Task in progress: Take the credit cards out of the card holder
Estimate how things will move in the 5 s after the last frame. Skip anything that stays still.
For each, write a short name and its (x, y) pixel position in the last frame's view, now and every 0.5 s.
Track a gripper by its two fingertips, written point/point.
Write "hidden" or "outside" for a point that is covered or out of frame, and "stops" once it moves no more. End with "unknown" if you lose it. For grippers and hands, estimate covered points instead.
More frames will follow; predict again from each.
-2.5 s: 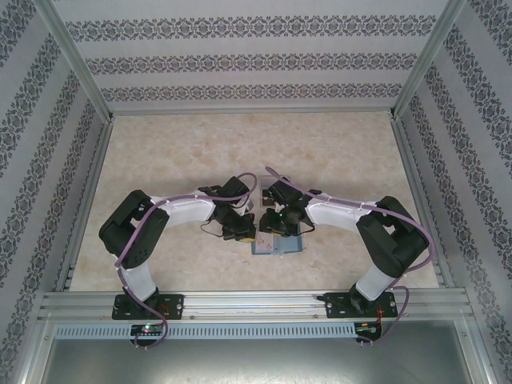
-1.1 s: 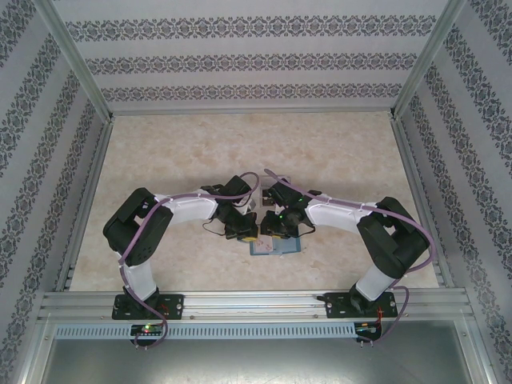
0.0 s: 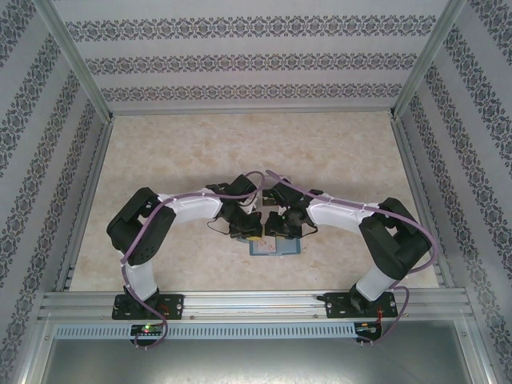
pale pink floral credit card: (266, 238) (266, 238) (268, 238) (266, 238) (273, 237) (279, 235) (278, 235) (276, 236) (276, 235) (279, 230) (283, 226)
robot's left gripper: (260, 238)/(260, 238) (259, 240)/(259, 240) (259, 241)/(259, 241) (259, 241)/(259, 241) (260, 240)/(260, 240) (260, 240)/(260, 240) (260, 240)/(260, 240) (260, 240)/(260, 240) (258, 239)/(258, 239) (258, 234)/(258, 234) (248, 234)/(248, 234)
robot's right gripper: (269, 234)/(277, 236) (269, 234)/(276, 236) (268, 234)/(274, 236) (270, 234)/(271, 235) (280, 231)/(281, 231) (285, 227)/(285, 227) (279, 230)/(283, 230) (277, 232)/(280, 232) (280, 231)/(281, 231) (280, 220)/(281, 220) (284, 219)/(284, 218)

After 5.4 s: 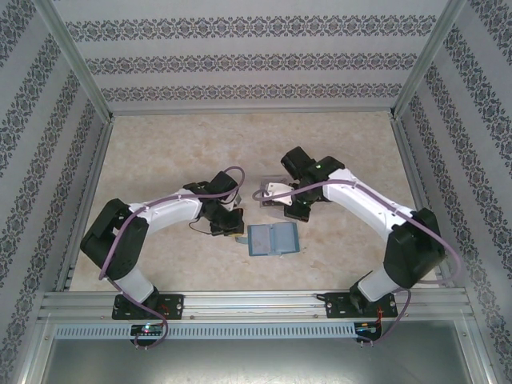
pale pink floral credit card: (283, 214) (282, 194) (277, 182) (276, 181) (275, 182) (275, 183) (275, 184) (275, 185) (275, 185) hidden hidden
robot's left gripper: (241, 233)/(241, 233) (237, 232)/(237, 232) (233, 229)/(233, 229) (230, 229)/(230, 229) (229, 230)/(229, 230) (231, 228)/(231, 228) (231, 227)/(231, 227) (231, 227)/(232, 227) (234, 224)/(234, 224) (240, 223)/(240, 223) (249, 232)/(249, 232)
robot's right gripper: (289, 214)/(289, 213) (288, 193)/(288, 193) (279, 175)/(279, 174) (278, 178)/(278, 178) (280, 182)/(280, 179) (280, 183)/(280, 174) (276, 186)/(277, 172) (275, 179)/(277, 165) (269, 169)/(273, 161) (265, 193)/(265, 193) (260, 218)/(260, 218)

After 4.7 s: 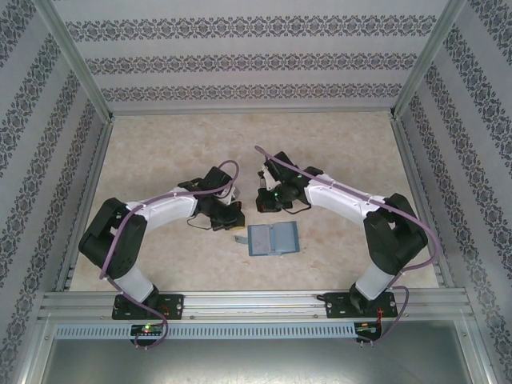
robot's left gripper: (244, 226)/(244, 226) (251, 236)/(251, 236) stops
robot's right gripper: (260, 207)/(260, 207) (260, 226)/(261, 226) (258, 234)/(259, 234) (258, 236)/(266, 237) (261, 235)/(274, 236) (261, 236)/(274, 237) (266, 237)/(271, 237) (269, 234)/(274, 234) (280, 233)/(287, 233) (294, 232)/(301, 232) (268, 222)/(273, 223)

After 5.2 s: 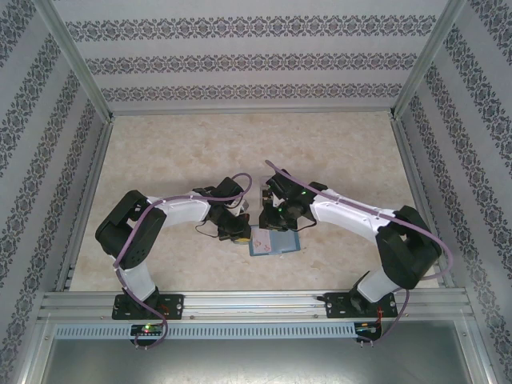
robot's right gripper: (262, 226)/(268, 227) (277, 237)/(282, 237) (278, 235)/(284, 236) (267, 232)/(271, 233) (265, 235)/(269, 236) (268, 235)/(274, 236) stops

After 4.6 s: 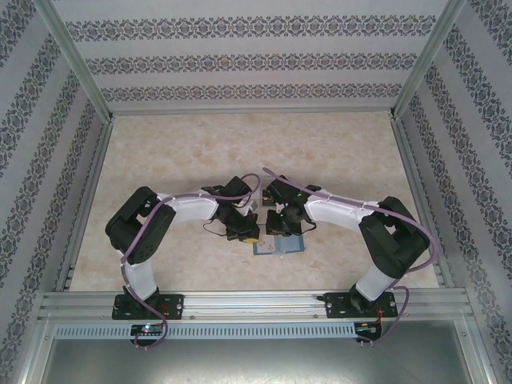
robot's left gripper: (258, 240)/(258, 240) (258, 240)/(258, 240) (258, 241)/(258, 241) (257, 240)/(257, 240) (255, 240)/(256, 240) (254, 241)/(254, 241) (253, 241)/(254, 241) (240, 243)/(240, 243) (252, 234)/(252, 234) (252, 240)/(252, 240) (251, 240)/(252, 240)
robot's right gripper: (270, 233)/(275, 233) (269, 235)/(274, 236) (271, 236)/(272, 236) (266, 234)/(274, 235) (271, 233)/(279, 234) (272, 234)/(281, 234) (277, 234)/(287, 234) (265, 232)/(275, 233) (261, 232)/(269, 233) stops

